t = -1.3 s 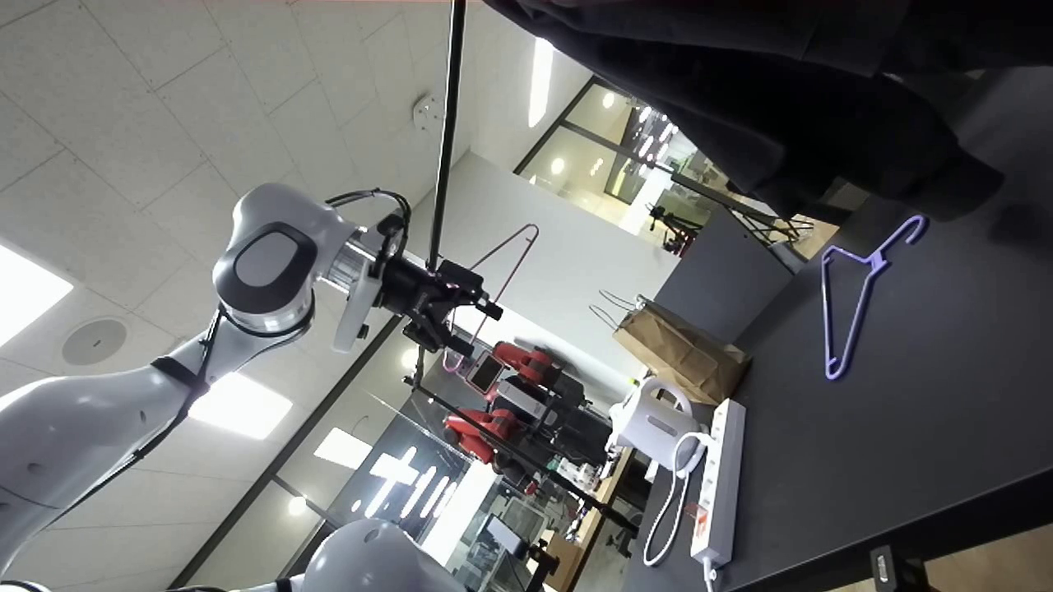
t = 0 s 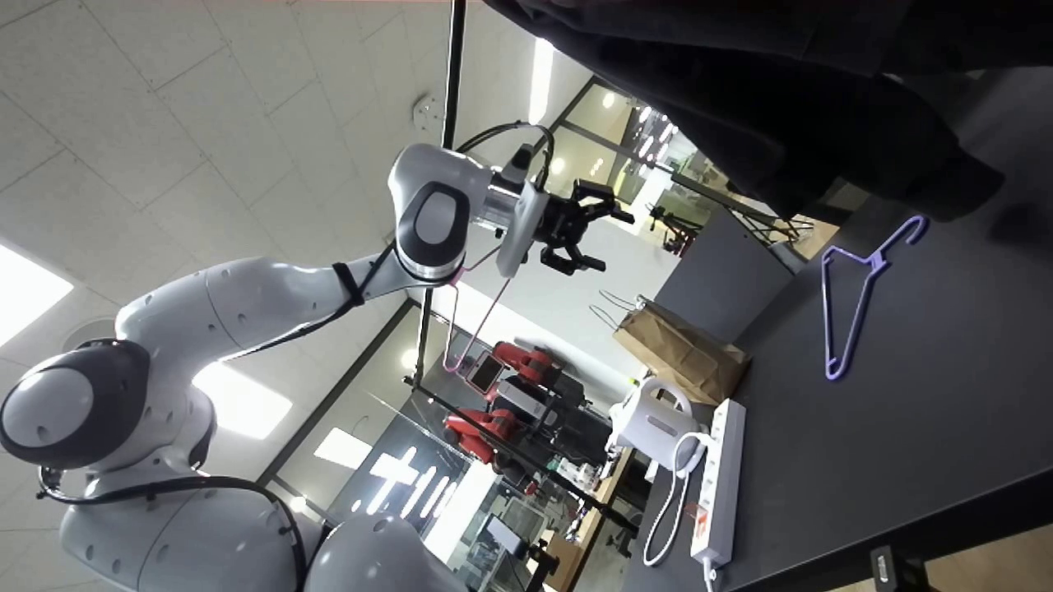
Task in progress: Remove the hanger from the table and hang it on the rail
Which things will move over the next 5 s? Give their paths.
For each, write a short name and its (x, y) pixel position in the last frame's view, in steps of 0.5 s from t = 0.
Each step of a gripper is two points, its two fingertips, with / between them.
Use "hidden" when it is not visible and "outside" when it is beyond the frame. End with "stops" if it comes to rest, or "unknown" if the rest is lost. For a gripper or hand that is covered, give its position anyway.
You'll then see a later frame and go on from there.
gripper: (632, 220)/(607, 265) (632, 220)/(606, 264) (639, 214)/(616, 258) (681, 201)/(661, 245) (713, 168)/(699, 214) (717, 160)/(704, 206) (717, 160)/(704, 206) (722, 165)/(710, 210) (756, 175)/(741, 220) (804, 197)/(784, 242) (846, 212)/(821, 259)

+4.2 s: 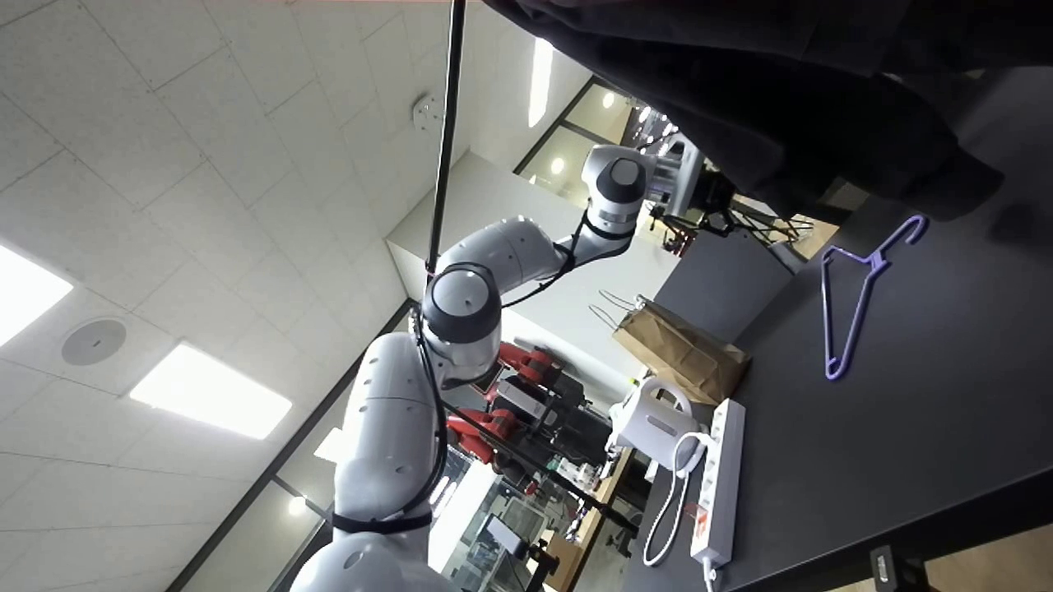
purple plastic hanger: (862, 288) (862, 288) (862, 288) (862, 288) (862, 288) (862, 288) (862, 288) (862, 287) (856, 280) (843, 267) (833, 250)
gripper: (774, 183)/(758, 228) (822, 205)/(801, 250) (852, 213)/(827, 260) (853, 212)/(828, 259) (856, 217)/(831, 264) (870, 231)/(845, 276) (869, 247)/(854, 271) (865, 255)/(860, 263) (866, 254)/(861, 263) (851, 239)/(847, 247) (830, 228)/(827, 236)

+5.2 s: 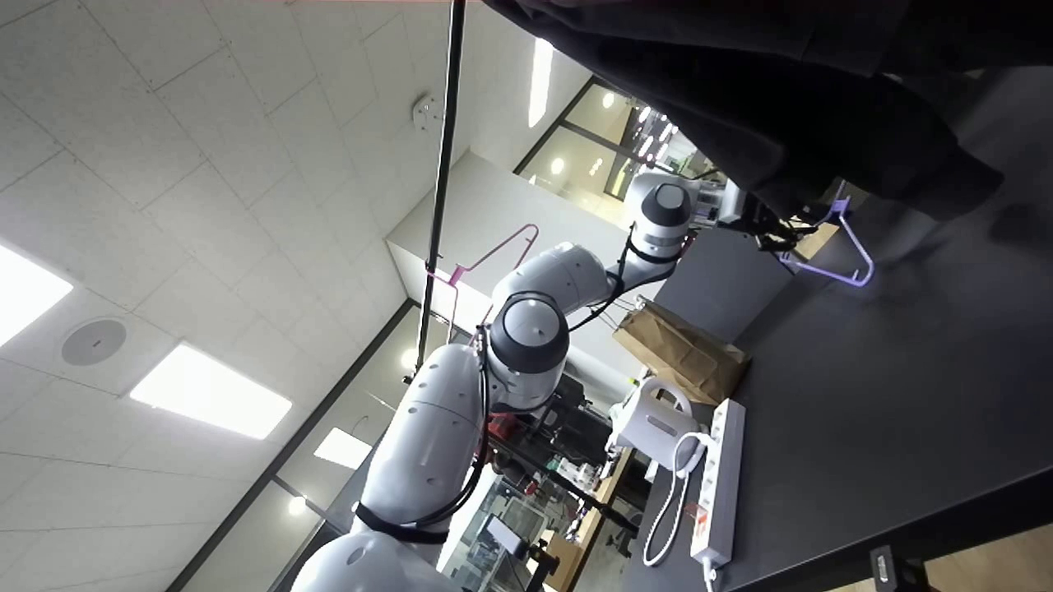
purple plastic hanger: (829, 242) (834, 235) (836, 235) (811, 226) (782, 226) (759, 230) (746, 238) (734, 245) (738, 246) (723, 249) (680, 255)
gripper: (822, 224)/(821, 232) (819, 227)/(819, 234) (820, 228)/(819, 235) (789, 220)/(791, 226) (750, 222)/(752, 226) (727, 236)/(730, 239) (712, 252)/(714, 253) (710, 258)/(712, 259) (710, 258)/(712, 260) (693, 270)/(696, 271) (636, 276)/(640, 276)

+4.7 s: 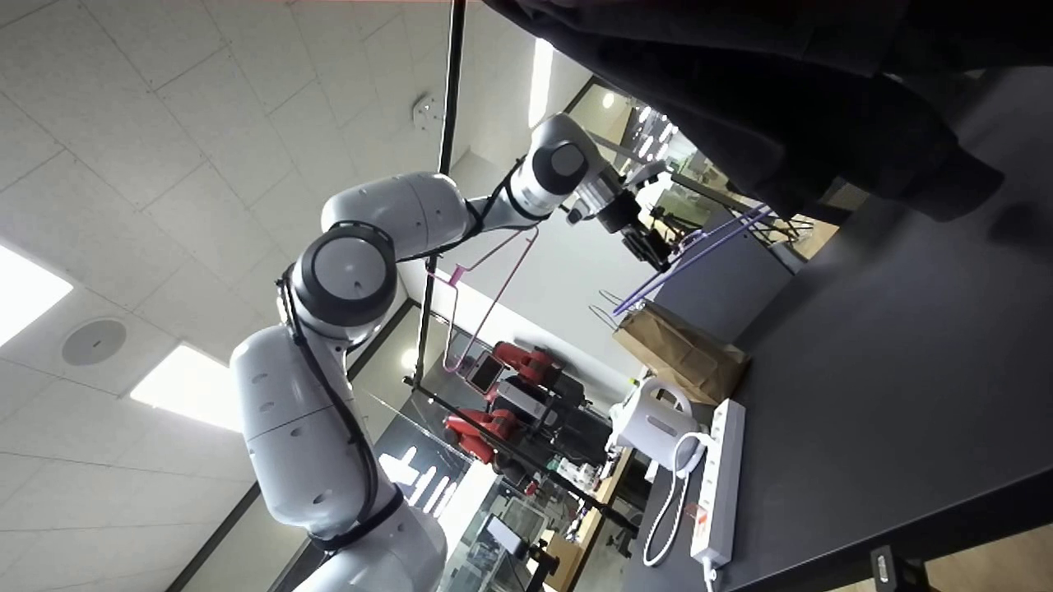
purple plastic hanger: (694, 255) (672, 255) (652, 255) (659, 273) (659, 285) (616, 294) (531, 309) (491, 296) (470, 273) (460, 267) (448, 266)
gripper: (667, 273)/(671, 273) (630, 277)/(635, 276) (627, 283)/(633, 281) (627, 312)/(634, 310) (626, 313)/(633, 312) (589, 316)/(596, 315) (490, 332)/(497, 331) (458, 314)/(465, 314) (443, 289)/(450, 289) (434, 286)/(440, 286) (424, 288)/(431, 289)

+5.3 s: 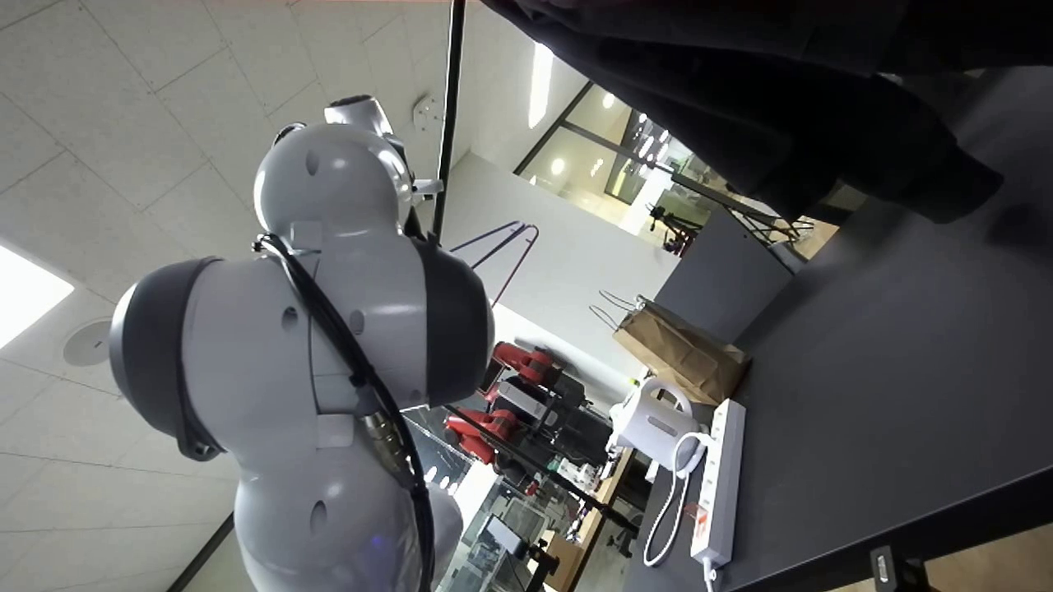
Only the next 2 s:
purple plastic hanger: (441, 263) (449, 253) (466, 247) (471, 247) (476, 247)
gripper: (421, 284)/(428, 284) (424, 276)/(431, 276) (440, 270)/(447, 270) (445, 269)/(455, 269) (447, 266)/(476, 267)

